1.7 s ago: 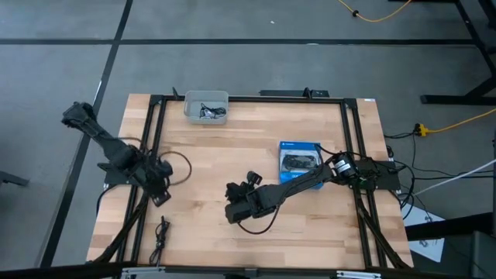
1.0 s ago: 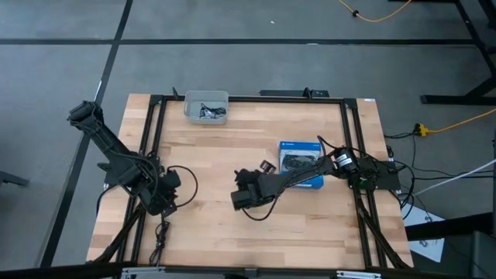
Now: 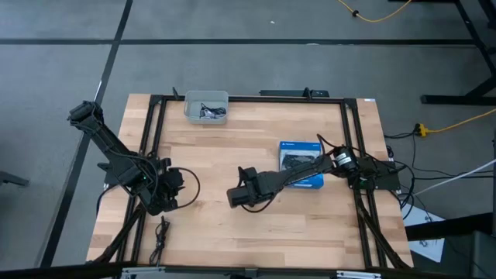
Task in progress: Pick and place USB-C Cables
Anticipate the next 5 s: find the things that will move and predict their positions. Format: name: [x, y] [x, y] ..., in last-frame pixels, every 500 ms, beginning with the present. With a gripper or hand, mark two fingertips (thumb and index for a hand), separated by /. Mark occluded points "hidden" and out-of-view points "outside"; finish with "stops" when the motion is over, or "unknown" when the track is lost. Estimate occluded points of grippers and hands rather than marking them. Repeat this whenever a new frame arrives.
robot's right gripper: [246, 193]/[250, 192] [245, 188]/[250, 186] [244, 187]/[251, 184] [243, 187]/[252, 184] [247, 188]/[255, 185] [250, 190]/[254, 189] [242, 183]/[243, 182] [208, 115]/[209, 114] [208, 95]/[210, 94] [206, 98]/[209, 94] [201, 100]/[202, 99]

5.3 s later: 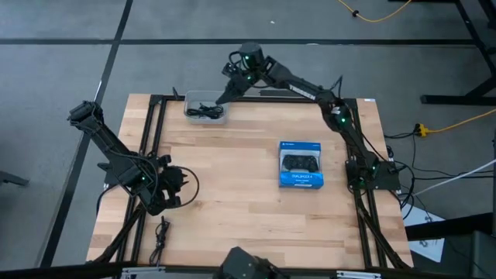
robot's left gripper: [188, 177]/[189, 182] [188, 177]/[189, 182] [190, 174]/[191, 178] [194, 167]/[196, 172] [195, 156]/[198, 161] [196, 149]/[198, 153] [195, 146]/[198, 150] [195, 139]/[199, 143] [205, 147]/[207, 151] [221, 169]/[222, 175] [199, 195]/[201, 200]
robot's right gripper: [217, 103]/[216, 104] [257, 120]/[257, 118] [276, 140]/[279, 134] [285, 164]/[288, 156] [295, 182]/[298, 175] [292, 206]/[295, 200] [296, 202]/[296, 194] [318, 217]/[312, 209] [311, 222]/[305, 213] stops

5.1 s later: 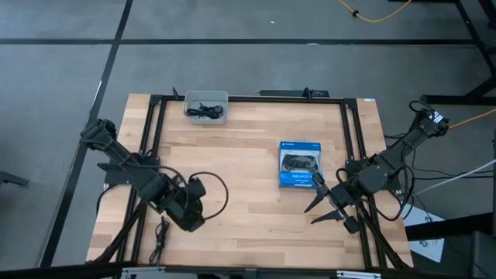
bundled black USB-C cable: [160, 241] [160, 241] [160, 241] [160, 241] hidden hidden hidden hidden [164, 235] [184, 212] [196, 165]
robot's left gripper: [198, 203]/[200, 207] [190, 217]/[193, 221] [188, 223]/[191, 227] [185, 228]/[189, 231] [176, 234]/[182, 237] [163, 239]/[170, 241] [157, 235]/[164, 236] [157, 237]/[164, 239] [161, 238]/[163, 239] [182, 212]/[184, 213] [199, 163]/[200, 164]

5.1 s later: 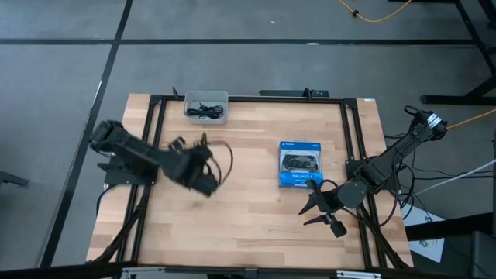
bundled black USB-C cable: [198, 155] [193, 127] [195, 113] [203, 106] [206, 108] stops
human hand: outside outside outside outside [170, 276]/[166, 264] [180, 273]/[177, 257] [181, 272]/[179, 256] [182, 272]/[180, 256] [183, 273]/[182, 255] [179, 274]/[176, 258] [174, 275]/[169, 261]
robot's left gripper: [197, 152]/[198, 153] [187, 124]/[188, 125] [190, 109]/[191, 110] [202, 97]/[203, 98] [204, 95]/[204, 97] [212, 98]/[212, 99] [212, 98]/[212, 100] [213, 99]/[213, 101] [216, 99]/[216, 103] [212, 97]/[212, 102] [207, 95]/[207, 100]

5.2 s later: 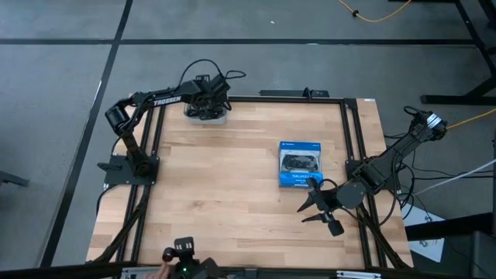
robot's left gripper: [207, 94]/[207, 99] [205, 102]/[205, 107] [208, 129]/[209, 135] [206, 144]/[207, 151] [201, 151]/[202, 157] [203, 158]/[203, 163] [202, 160]/[201, 165] [201, 164]/[199, 169] [199, 172]/[197, 178] stops
robot's right gripper: [302, 221]/[298, 213] [302, 221]/[298, 213] [302, 221]/[298, 213] [302, 221]/[298, 213] [310, 214]/[306, 206] [323, 203]/[318, 196] [332, 195]/[327, 188] [334, 194]/[329, 186] [333, 194]/[328, 187] [332, 194]/[328, 187] [332, 188]/[327, 181]

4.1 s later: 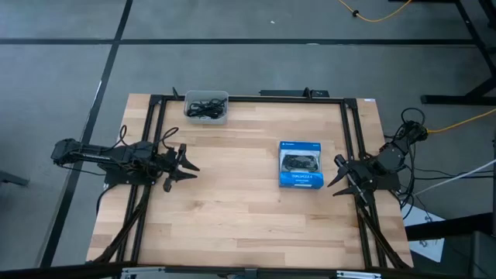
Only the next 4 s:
robot's right gripper: [332, 195]/[328, 187] [331, 192]/[327, 185] [332, 189]/[327, 181] [324, 191]/[321, 184] [323, 193]/[319, 186] [323, 194]/[319, 186] [314, 175]/[312, 167] stops

